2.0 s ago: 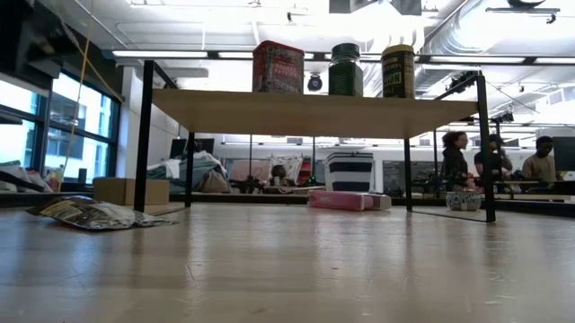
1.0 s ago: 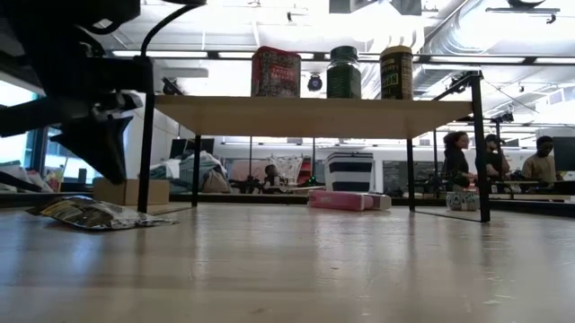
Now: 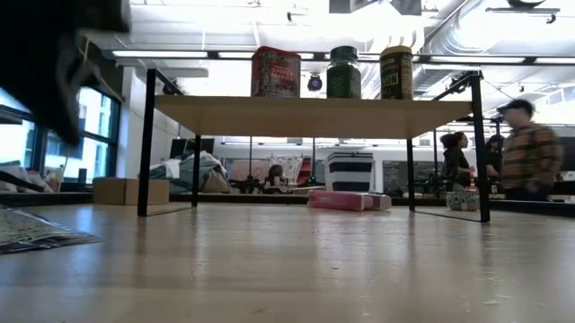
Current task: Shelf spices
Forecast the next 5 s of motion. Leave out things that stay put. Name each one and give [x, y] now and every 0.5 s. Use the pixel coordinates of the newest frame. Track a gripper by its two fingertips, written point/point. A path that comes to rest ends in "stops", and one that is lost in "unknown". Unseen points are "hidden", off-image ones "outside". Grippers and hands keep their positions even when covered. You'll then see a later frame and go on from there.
taco seasoning packet: [22, 230] [22, 230] [22, 230] [22, 230] [22, 230] [26, 243] [32, 265] [49, 277] [83, 275] [139, 268] [229, 255]
robot's left gripper: [79, 148]/[79, 148] outside outside outside outside outside [39, 215]/[39, 215] outside outside [250, 219]/[250, 219] [254, 43]/[254, 43]
robot's right gripper: outside outside outside/[25, 98] [102, 177]/[103, 177] [238, 35]/[238, 35] outside outside outside outside outside outside

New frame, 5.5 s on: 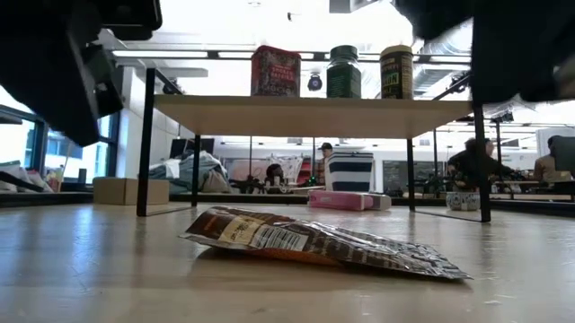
taco seasoning packet: [319, 242] [319, 242] [325, 241] [386, 261] [384, 263] [382, 265] [382, 266] [382, 266] [422, 259] [413, 250] [404, 240]
robot's left gripper: [96, 141]/[96, 141] [96, 187]/[96, 187] [181, 253]/[181, 253] [224, 252]/[224, 252] [197, 209]/[197, 209] [168, 177]/[170, 174] [195, 221]/[242, 156] [236, 246]/[297, 170] [239, 279]/[310, 199] [272, 301]/[339, 223] [327, 263]/[379, 195]
robot's right gripper: [484, 104]/[484, 104] [399, 197]/[399, 197] [395, 249]/[395, 249] [434, 254]/[434, 254] [443, 215]/[443, 215] [453, 165]/[453, 165] [456, 193]/[456, 193] [426, 208]/[426, 208] [507, 234]/[507, 234] [479, 275]/[479, 275] [439, 251]/[439, 251]

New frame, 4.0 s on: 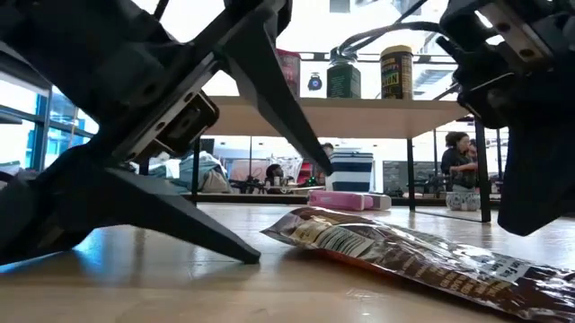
taco seasoning packet: [422, 259] [413, 250] [404, 240] [394, 171] [322, 2] hidden hidden hidden hidden hidden hidden
robot's left gripper: [239, 279]/[310, 199] [272, 301]/[339, 223] [327, 263]/[379, 195] [363, 222]/[401, 173] outside outside outside outside outside outside outside
robot's right gripper: [507, 234]/[507, 234] [479, 275]/[479, 275] [439, 251]/[439, 251] [428, 238]/[428, 238] [448, 16]/[448, 16] outside outside outside outside outside outside

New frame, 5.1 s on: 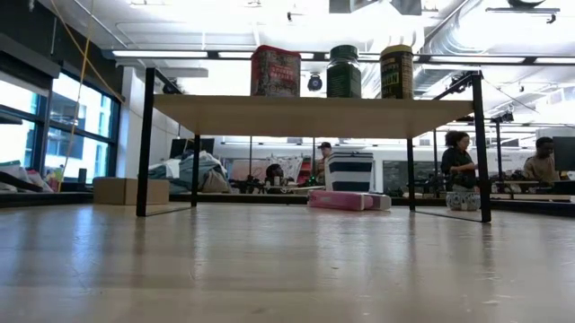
taco seasoning packet: hidden hidden hidden hidden hidden hidden hidden hidden hidden [216, 48] [209, 63]
robot's left gripper: outside outside outside outside outside outside outside outside outside [222, 43]/[223, 43] [218, 67]/[218, 67]

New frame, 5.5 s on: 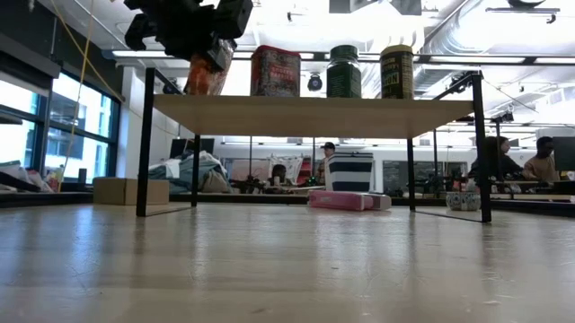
robot's left gripper: [219, 65]/[223, 64] [215, 62]/[227, 61] [207, 46]/[225, 41] [187, 5]/outside outside outside outside outside outside outside outside

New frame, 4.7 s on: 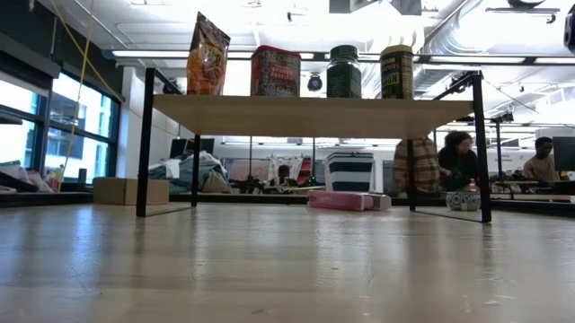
robot's left gripper: outside [174, 12]/[174, 12] [155, 63]/[155, 63] [158, 82]/[158, 82] [160, 73]/[160, 73] stops
robot's right gripper: outside outside outside outside outside outside outside outside outside [477, 19]/[477, 19] [465, 67]/[465, 67]

